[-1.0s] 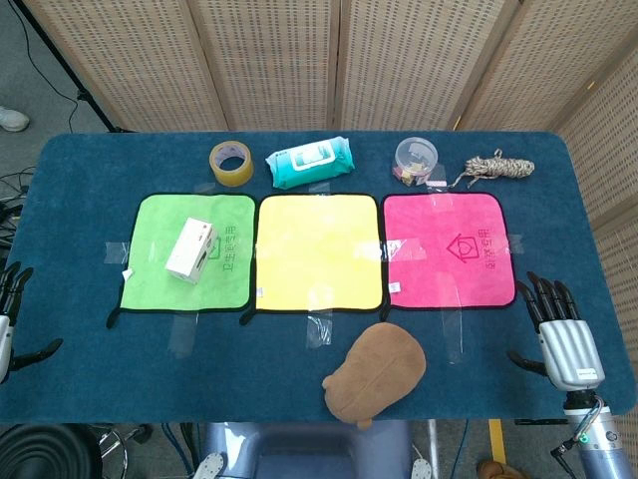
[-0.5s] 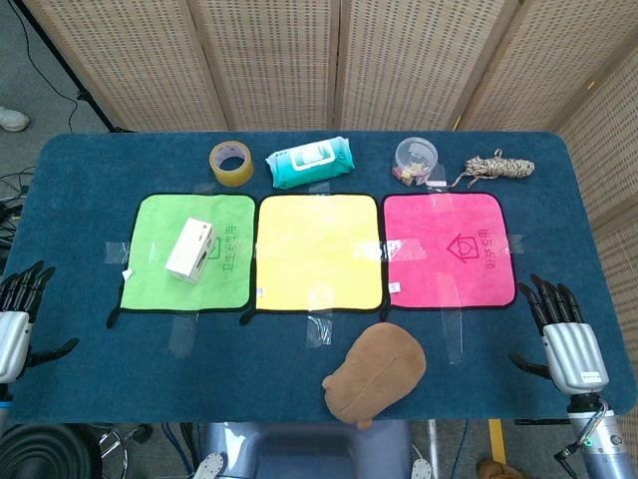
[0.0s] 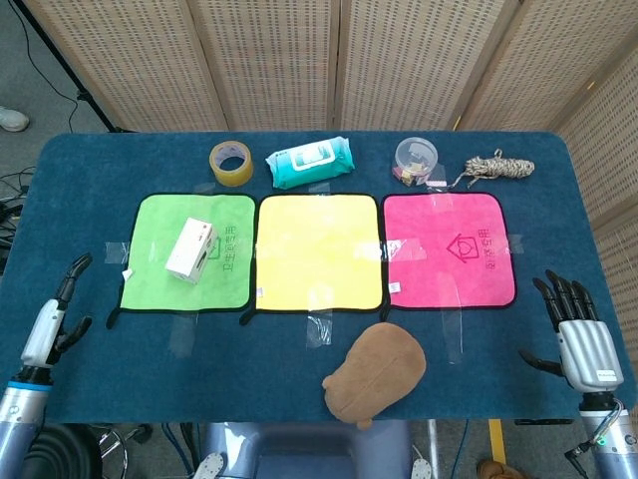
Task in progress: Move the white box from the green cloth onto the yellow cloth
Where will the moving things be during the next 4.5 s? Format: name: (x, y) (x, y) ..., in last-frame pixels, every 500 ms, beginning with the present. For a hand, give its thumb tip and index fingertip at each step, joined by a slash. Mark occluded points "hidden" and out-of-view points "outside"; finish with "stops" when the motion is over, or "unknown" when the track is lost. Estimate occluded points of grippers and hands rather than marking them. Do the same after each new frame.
white box: (191, 249) (191, 249) (191, 249) (200, 249) (227, 248) (250, 244) (275, 244) (299, 242) (310, 242) (310, 242)
left robot hand: (89, 318)/(90, 255) (117, 281)/(125, 239) (141, 258)/(151, 229) (170, 256)/(183, 226) (202, 254)/(217, 223) (228, 251)/(243, 221) (255, 244)/(268, 215) (282, 242)/(296, 215) (287, 236)/(297, 209) (219, 235)/(220, 196)
right robot hand: (520, 352)/(534, 280) (526, 349)/(543, 278) (531, 347)/(552, 275) (537, 346)/(559, 274) (541, 346)/(566, 273) (546, 344)/(571, 272) (549, 344)/(576, 271) (554, 341)/(582, 269) (556, 341)/(585, 269) (551, 344)/(577, 270)

